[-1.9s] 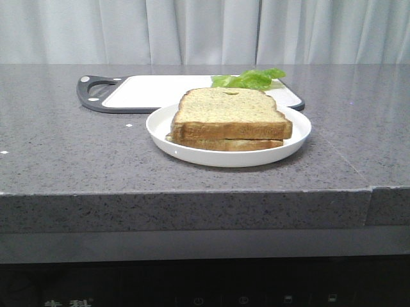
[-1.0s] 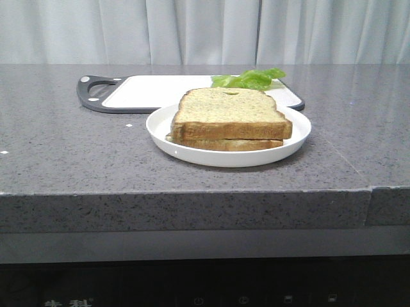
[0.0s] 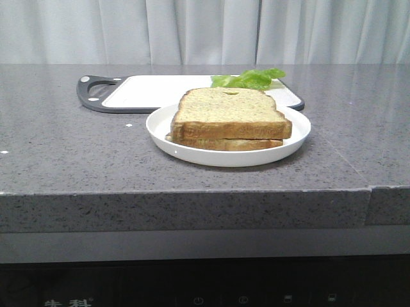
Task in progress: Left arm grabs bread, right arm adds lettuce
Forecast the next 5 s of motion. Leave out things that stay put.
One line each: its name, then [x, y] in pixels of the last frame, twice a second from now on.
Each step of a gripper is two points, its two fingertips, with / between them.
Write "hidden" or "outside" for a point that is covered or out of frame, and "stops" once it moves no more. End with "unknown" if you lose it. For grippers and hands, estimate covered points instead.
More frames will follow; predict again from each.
thick bread slice: [231, 114] [231, 114] [231, 114] [231, 114] [231, 114] [236, 114] [233, 101] [187, 35] [105, 14] [79, 10] [65, 7]
left gripper: outside outside outside [107, 68]/[181, 53] [157, 96]/[208, 90] [187, 106]/[209, 103] [195, 80]/[203, 76] outside outside outside outside

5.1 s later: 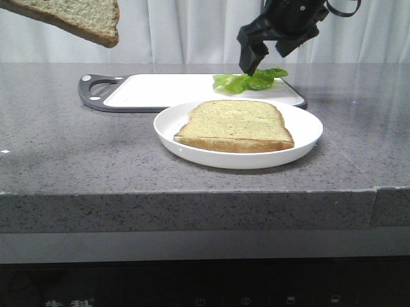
thick bread slice: [63, 6] [63, 6] [63, 6] [63, 6] [63, 6] [63, 6] [66, 9] [81, 21] [225, 14] [257, 52] [244, 77]
green lettuce leaf: [249, 81] [247, 81] [244, 56] [238, 70] [232, 83] [232, 97] [234, 106] [234, 106] [234, 106] [232, 108] [229, 111]
left gripper: outside outside outside outside outside outside outside outside outside [204, 47]/[214, 39] [197, 55]/[208, 48]
right gripper: [248, 74]/[282, 56] [258, 83]/[265, 86] [261, 59]/[266, 62] [258, 74]/[265, 79] [255, 88]/[264, 96] [250, 91]/[260, 100] [245, 86]/[257, 97] outside outside outside outside

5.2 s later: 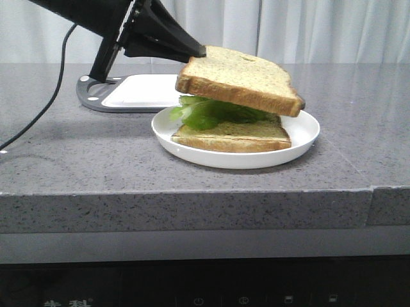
thick bread slice: [240, 81] [240, 88] [241, 92] stops
left gripper: [193, 60]/[204, 52] [176, 43]/[193, 28] [149, 21]/[165, 11] outside outside outside outside outside outside outside outside

